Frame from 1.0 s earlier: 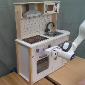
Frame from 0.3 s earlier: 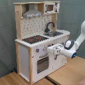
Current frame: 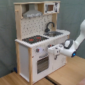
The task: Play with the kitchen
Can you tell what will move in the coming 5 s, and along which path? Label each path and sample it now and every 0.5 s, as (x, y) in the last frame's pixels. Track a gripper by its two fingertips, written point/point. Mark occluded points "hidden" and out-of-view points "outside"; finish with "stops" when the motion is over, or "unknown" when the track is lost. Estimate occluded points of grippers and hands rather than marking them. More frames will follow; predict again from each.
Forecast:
gripper: (47, 48)/(52, 46) (48, 47)/(50, 46) (49, 46)/(49, 46) (49, 46)/(49, 46) (49, 46)/(49, 46) (49, 46)/(49, 46) (49, 46)/(49, 46) (49, 46)/(49, 46) (49, 46)/(49, 46) (49, 46)/(49, 46) (48, 43)/(50, 49)

